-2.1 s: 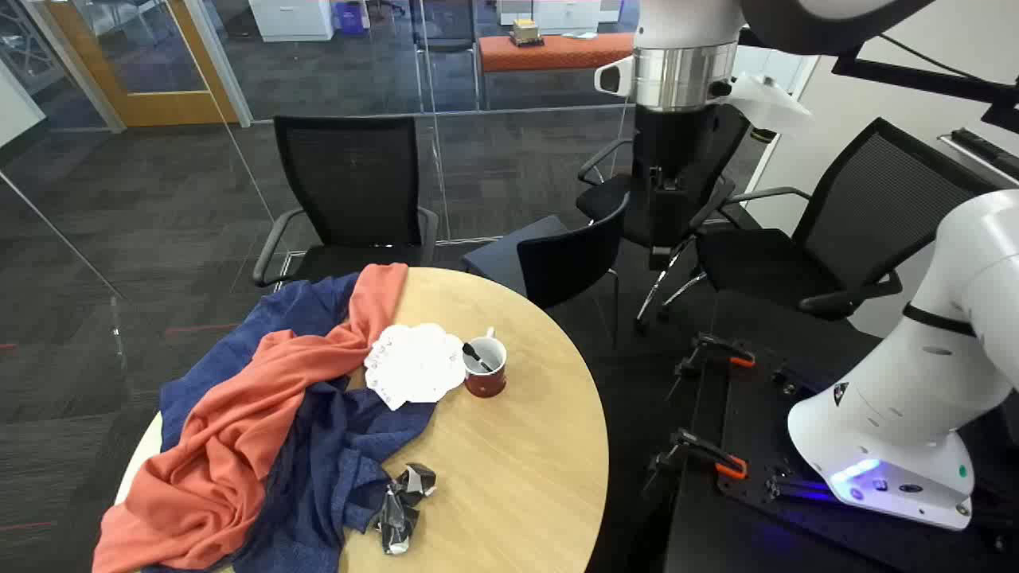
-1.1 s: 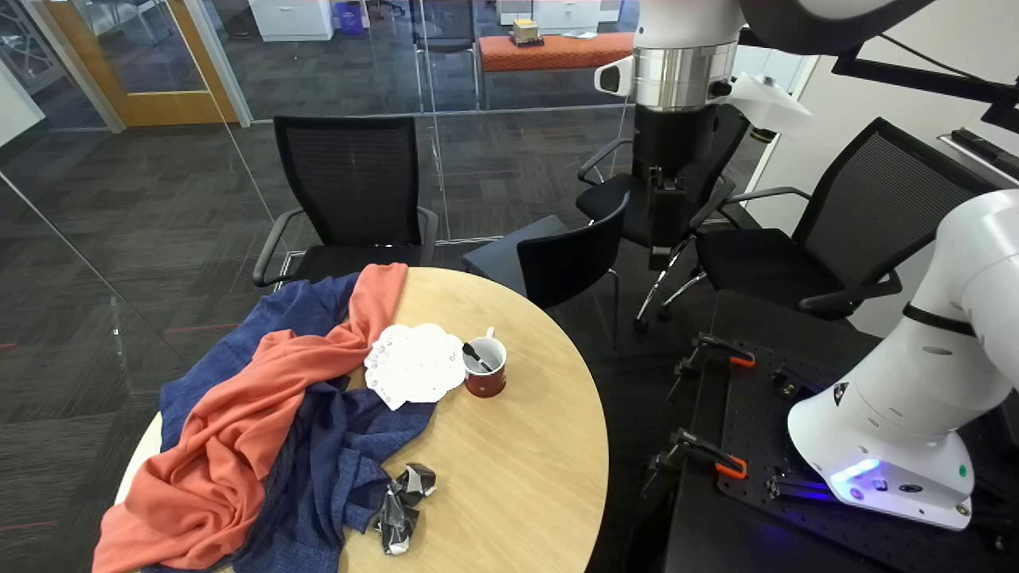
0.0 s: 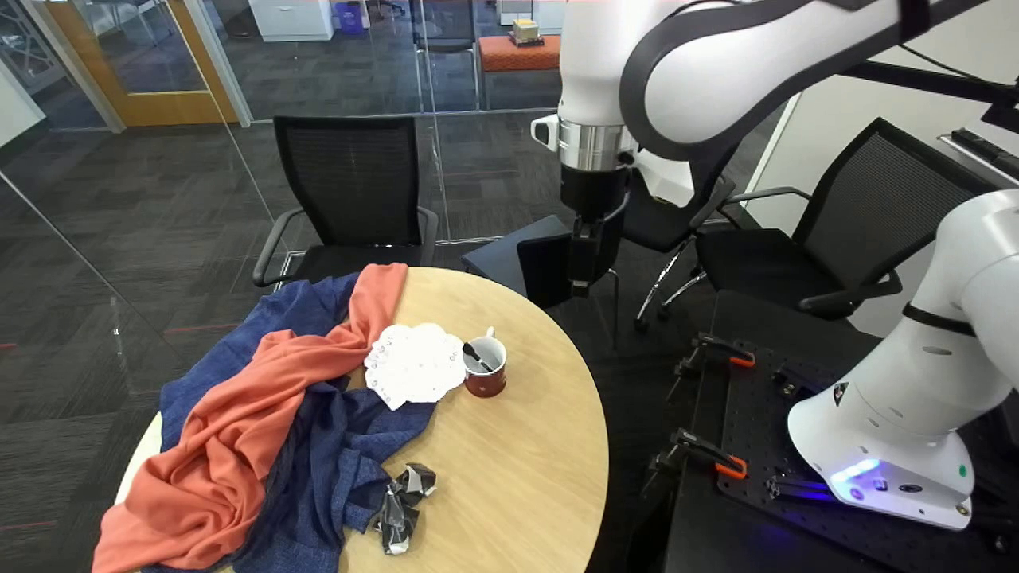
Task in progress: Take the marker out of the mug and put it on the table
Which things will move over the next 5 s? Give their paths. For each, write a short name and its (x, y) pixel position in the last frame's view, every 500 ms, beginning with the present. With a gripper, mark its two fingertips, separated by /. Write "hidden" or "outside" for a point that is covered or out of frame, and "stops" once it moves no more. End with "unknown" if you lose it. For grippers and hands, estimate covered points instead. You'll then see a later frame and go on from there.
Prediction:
gripper: (585, 255)/(579, 293) (573, 274)/(567, 313) (570, 278)/(563, 317) (541, 302)/(530, 339) (525, 320)/(513, 357) (516, 325)/(504, 361) (515, 327)/(504, 363) (508, 321)/(495, 356) (503, 321)/(487, 354) (496, 335)/(486, 355) (491, 339)/(484, 354)

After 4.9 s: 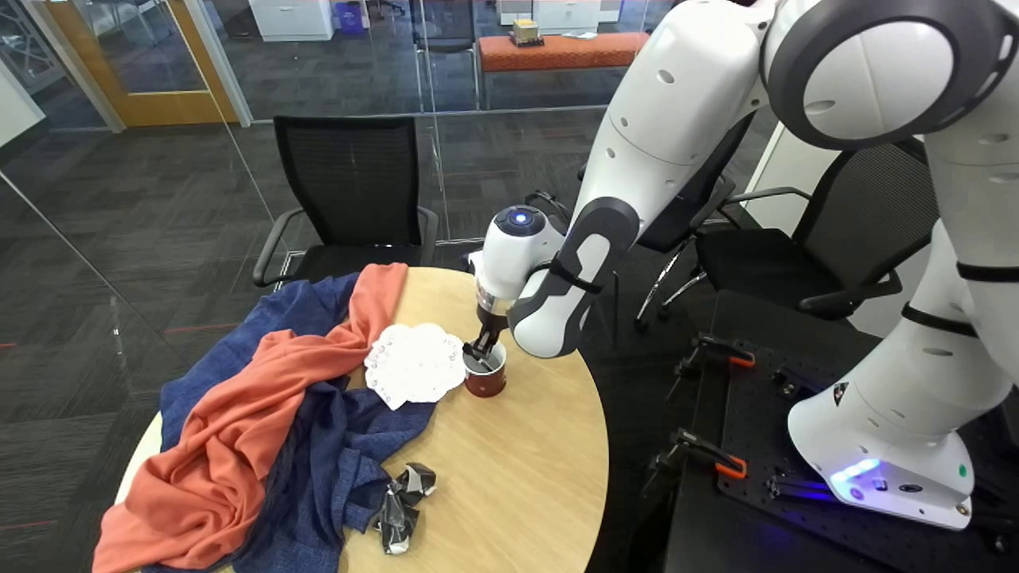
black marker: (479, 360) (479, 360) (479, 360) (479, 360) (478, 361) (473, 347) (471, 347) (497, 400) (522, 452) (526, 497) (512, 524)
gripper: (492, 337)/(484, 355) (487, 343)/(481, 356) (485, 348)/(479, 359) (480, 354)/(477, 361) (476, 357)/(474, 361) (469, 339)/(466, 343) (469, 342)/(467, 347) (485, 403)/(483, 409) (517, 452)/(517, 458) (518, 490)/(519, 497) (502, 523)/(505, 530)

